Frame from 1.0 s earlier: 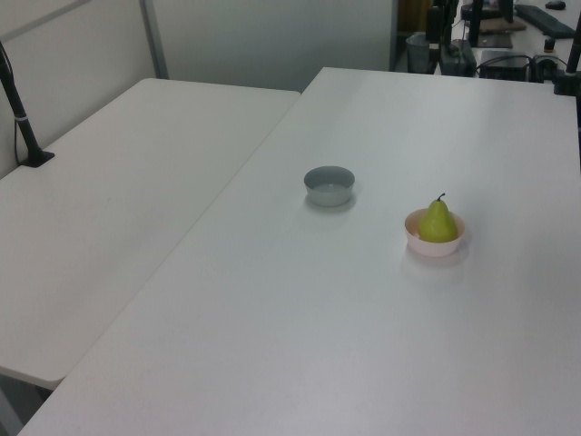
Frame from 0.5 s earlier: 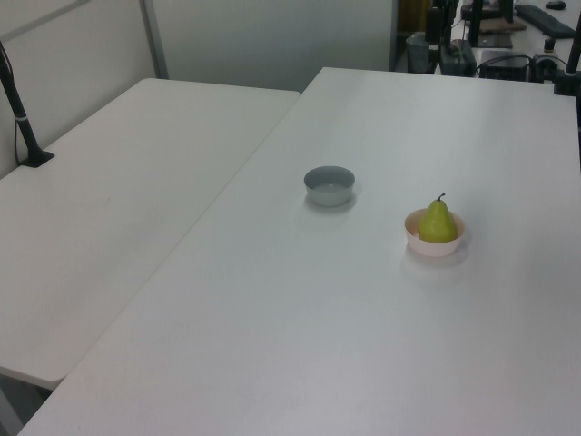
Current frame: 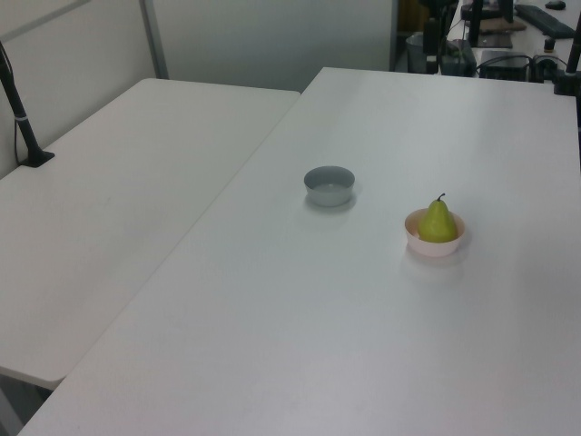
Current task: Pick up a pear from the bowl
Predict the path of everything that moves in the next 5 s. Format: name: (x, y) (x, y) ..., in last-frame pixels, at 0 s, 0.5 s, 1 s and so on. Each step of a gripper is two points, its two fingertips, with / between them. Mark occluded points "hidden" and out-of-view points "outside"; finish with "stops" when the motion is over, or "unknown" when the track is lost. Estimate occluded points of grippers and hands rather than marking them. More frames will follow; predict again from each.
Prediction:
green pear: (438, 223) (438, 223) (438, 223) (438, 223) (438, 223) (437, 224) (437, 224) (438, 224) (441, 223) (437, 213) (433, 187)
gripper: (441, 56)/(433, 73) (435, 88)/(434, 108) (436, 147)/(441, 170) (434, 182)/(442, 207) (434, 205)/(443, 230) (433, 211)/(441, 230) (432, 210)/(439, 228) (433, 210)/(440, 226) (437, 207)/(443, 221) (433, 195)/(439, 209) (431, 169)/(435, 182)

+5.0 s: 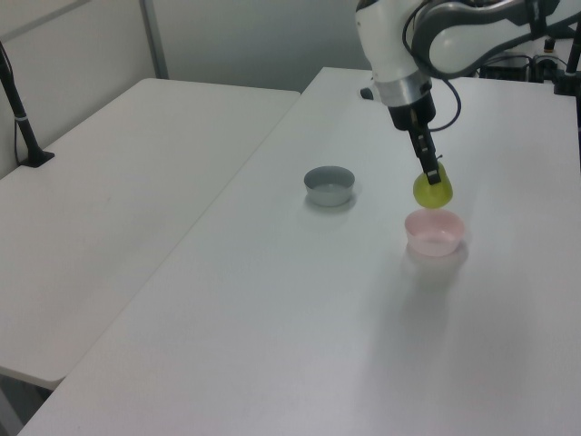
green pear: (433, 188) (441, 158) (453, 148) (452, 161) stops
gripper: (431, 170)/(435, 183) (440, 139)/(441, 150) (454, 132)/(454, 142) (452, 149)/(451, 160) (449, 133)/(447, 151) (427, 110)/(423, 132) (409, 82)/(402, 101) (432, 47)/(423, 64) (442, 45)/(433, 62) stops

